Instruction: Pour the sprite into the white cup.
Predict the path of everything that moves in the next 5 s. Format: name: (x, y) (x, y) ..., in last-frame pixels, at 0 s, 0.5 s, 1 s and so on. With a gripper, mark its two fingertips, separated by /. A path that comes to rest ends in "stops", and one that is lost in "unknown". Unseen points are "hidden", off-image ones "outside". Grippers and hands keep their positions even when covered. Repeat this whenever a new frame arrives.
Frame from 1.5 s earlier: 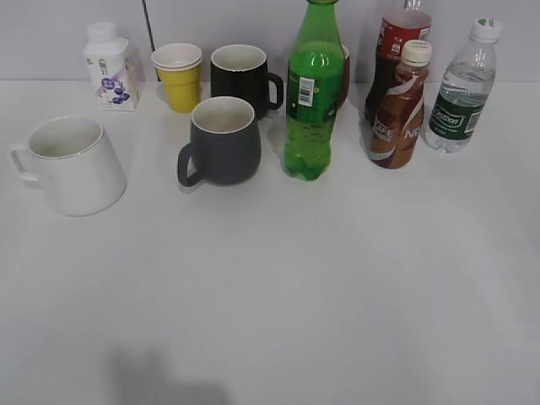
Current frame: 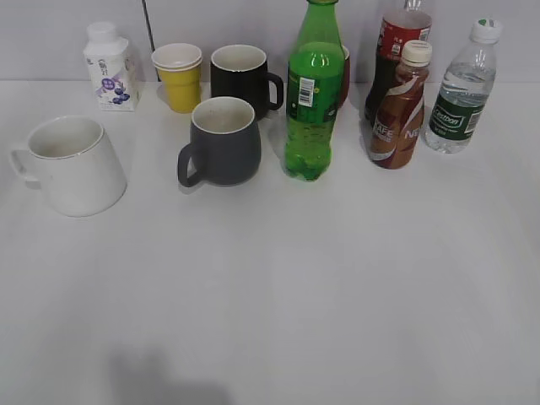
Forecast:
white mug: (73, 166) (73, 166) (73, 166) (73, 166) (78, 161) (90, 152) (93, 162) (93, 174) (95, 176) (97, 177) (95, 165)
robot's left gripper: outside outside outside outside/(9, 187) (8, 155)/(29, 154) (35, 143)/(38, 143) (38, 139)/(40, 139) (36, 166)/(38, 167) (31, 164)/(42, 165) (36, 155)/(50, 158) (50, 157)/(62, 160)

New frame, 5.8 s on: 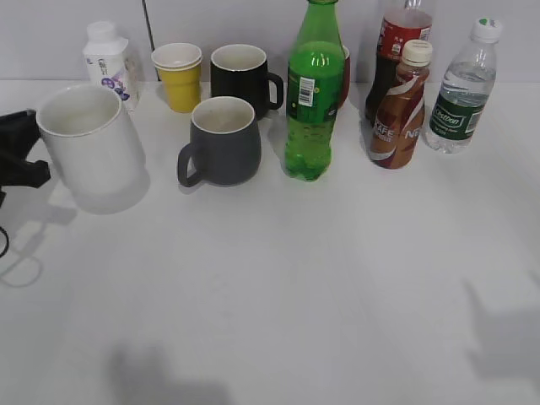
white mug: (89, 140) (84, 130) (83, 124) (85, 125) (89, 131) (132, 165) (165, 189) (178, 196) stops
green Sprite bottle: (313, 91) (313, 91) (313, 91) (314, 91) (309, 90) (286, 78) (270, 70) (265, 66) (262, 63) (262, 63) (265, 60)
robot's left gripper: (34, 119)/(37, 120) (29, 101)/(32, 102) (22, 87)/(25, 88) (24, 87)/(27, 88) (33, 93)/(36, 95) (91, 130)/(94, 133) (116, 142)/(119, 144) (128, 146)/(131, 149) stops
robot's right gripper: outside outside (349, 103)/(399, 91) (306, 110)/(350, 96) (281, 107)/(306, 97) (270, 95)/(289, 60) (280, 89)/(287, 46) (274, 65)/(275, 20) (274, 53)/(269, 9) (274, 51)/(269, 7) (276, 76)/(278, 32)

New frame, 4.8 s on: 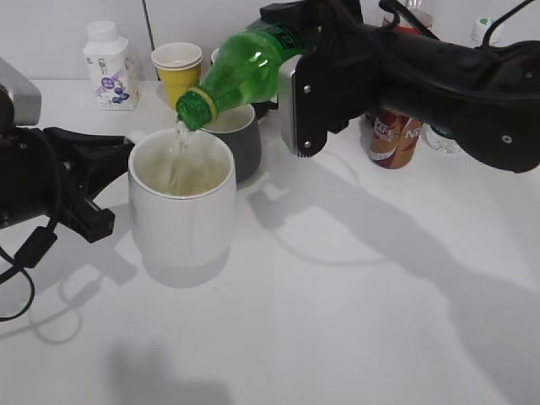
white mug: (181, 197) (179, 195) (135, 129) (115, 151) (110, 165) (112, 163) stops
green Sprite bottle: (262, 62) (270, 58) (281, 75) (286, 81) (288, 81) (316, 79) (328, 83) (320, 89) (313, 95) stops
robot's left gripper: (131, 148)/(134, 151) (130, 147)/(133, 150) (76, 102)/(80, 103) (48, 149)/(52, 150) (53, 154)/(68, 155) (34, 152)/(57, 155) (21, 141)/(45, 146) outside/(24, 112) outside outside outside
robot's right gripper: (274, 54)/(271, 9) (268, 91)/(287, 55) (254, 94)/(282, 78) (259, 101)/(287, 85) (259, 101)/(287, 86) (283, 83)/(312, 73) (293, 105)/(319, 98) (277, 97)/(316, 79) outside outside outside

